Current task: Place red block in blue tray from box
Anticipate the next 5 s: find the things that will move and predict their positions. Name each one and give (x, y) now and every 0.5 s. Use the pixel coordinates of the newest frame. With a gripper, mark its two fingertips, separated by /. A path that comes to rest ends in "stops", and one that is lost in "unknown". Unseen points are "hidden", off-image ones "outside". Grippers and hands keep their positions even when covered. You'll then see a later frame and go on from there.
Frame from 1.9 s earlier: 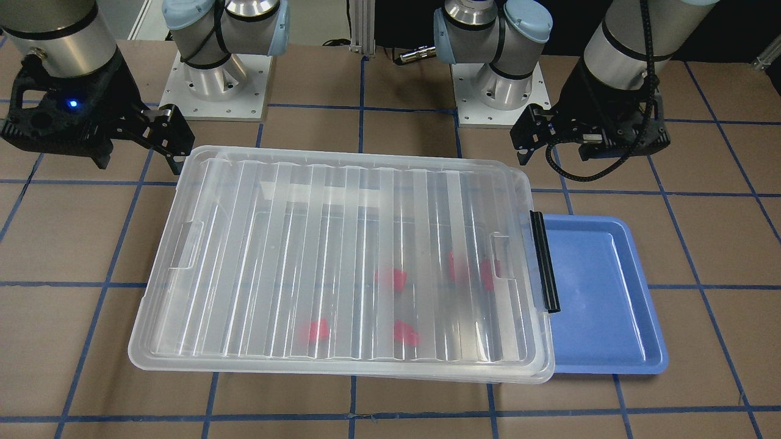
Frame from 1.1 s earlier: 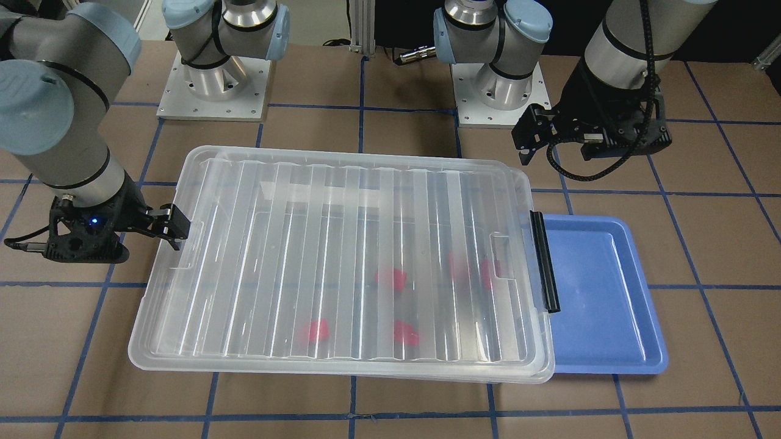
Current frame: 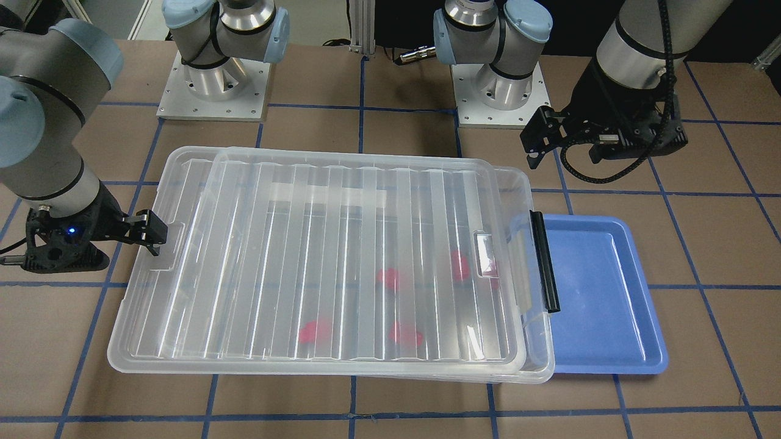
clear plastic box lid: (325, 259) (310, 258) (296, 258) (282, 257) (268, 257) (254, 257) (238, 257) (228, 257) stops
robot's left gripper: (589, 160)/(533, 164) (589, 174)/(534, 179) (587, 171)/(531, 176) (583, 174)/(528, 179) (571, 181)/(518, 184) (561, 190)/(507, 191) (548, 201)/(495, 201) (535, 210)/(484, 210) (520, 217)/(472, 216) (499, 235)/(460, 233) (488, 242)/(453, 240)
robot's right gripper: (156, 250)/(98, 253) (141, 249)/(82, 252) (124, 248)/(65, 250) (110, 247)/(50, 249) (98, 245)/(38, 247) (83, 243)/(22, 245) (67, 240)/(7, 241) (58, 237)/outside (59, 239)/outside stops

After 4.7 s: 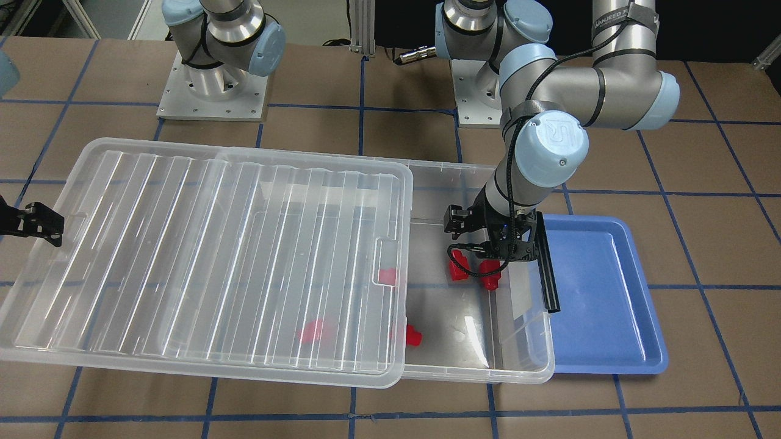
clear plastic box lid: (223, 257) (223, 257) (222, 257) (217, 257) (213, 256) (210, 256) stops
red block: (459, 265) (459, 265) (459, 265) (460, 266) (461, 268) (464, 265) (468, 258) (492, 253) (557, 252) (622, 250) (613, 266)
robot's left gripper: (492, 238)/(456, 236) (486, 248)/(452, 246) (481, 258)/(449, 256) (478, 262)/(447, 261) (473, 265)/(449, 264) (466, 266)/(453, 266) (469, 259)/(457, 259) (497, 227)/(482, 227) (577, 220)/(561, 220) (633, 238)/(619, 238) (612, 268)/(599, 268)
robot's right gripper: (57, 242)/outside (57, 242)/outside (56, 245)/outside (51, 247)/outside (47, 248)/outside (37, 243)/outside (34, 241)/outside (29, 232)/outside (12, 189)/outside (107, 174)/(31, 171) (183, 173)/(113, 169)

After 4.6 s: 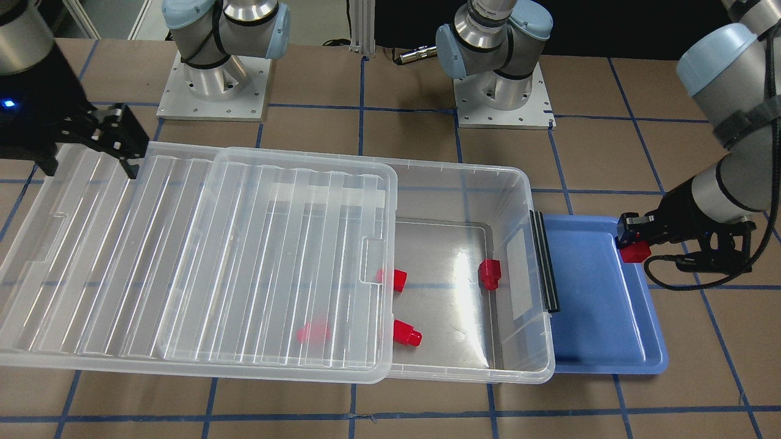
clear plastic box lid: (206, 256) (206, 256) (206, 256) (206, 256) (206, 256) (206, 256) (206, 256) (206, 256) (212, 257) (225, 258) (240, 260)
red block: (633, 250) (609, 269) (596, 279) (591, 282) stops
robot's left gripper: (633, 245)/(618, 245) (608, 270)/(595, 270) (593, 281)/(582, 279) (605, 286)/(575, 282) (649, 267)/(602, 262) (649, 207)/(594, 206) (594, 155)/(537, 151) (563, 144)/(508, 138) (561, 134)/(507, 128) (568, 127)/(513, 121) (571, 126)/(516, 121)
robot's right gripper: (131, 174)/(56, 171) (185, 173)/(115, 169) (186, 174)/(117, 169) (186, 173)/(117, 169) (160, 178)/(89, 171) (46, 178)/outside outside outside (19, 218)/outside (41, 225)/outside (60, 231)/(5, 236)

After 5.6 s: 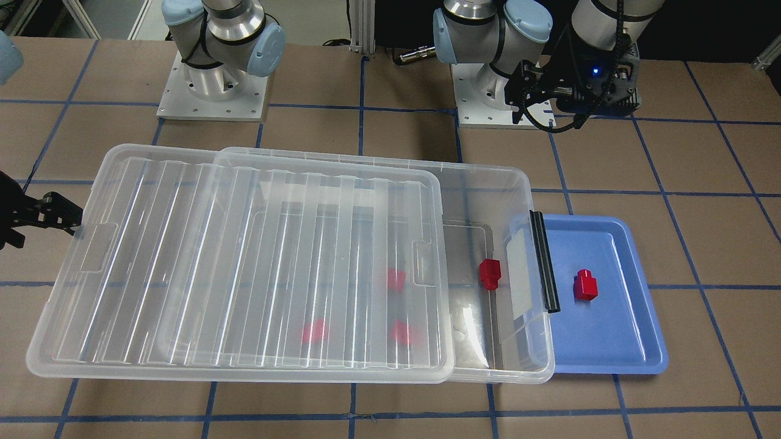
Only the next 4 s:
clear plastic box lid: (259, 263) (273, 266) (287, 268) (301, 270) (314, 272) (319, 272) stops
robot's right gripper: (80, 234)/(25, 242) (89, 236)/(34, 244) (108, 239)/(53, 249) (120, 241)/(67, 252) (137, 242)/(84, 254) (144, 244)/(91, 256) (101, 248)/(38, 259) (73, 187)/outside (179, 160)/(109, 162)

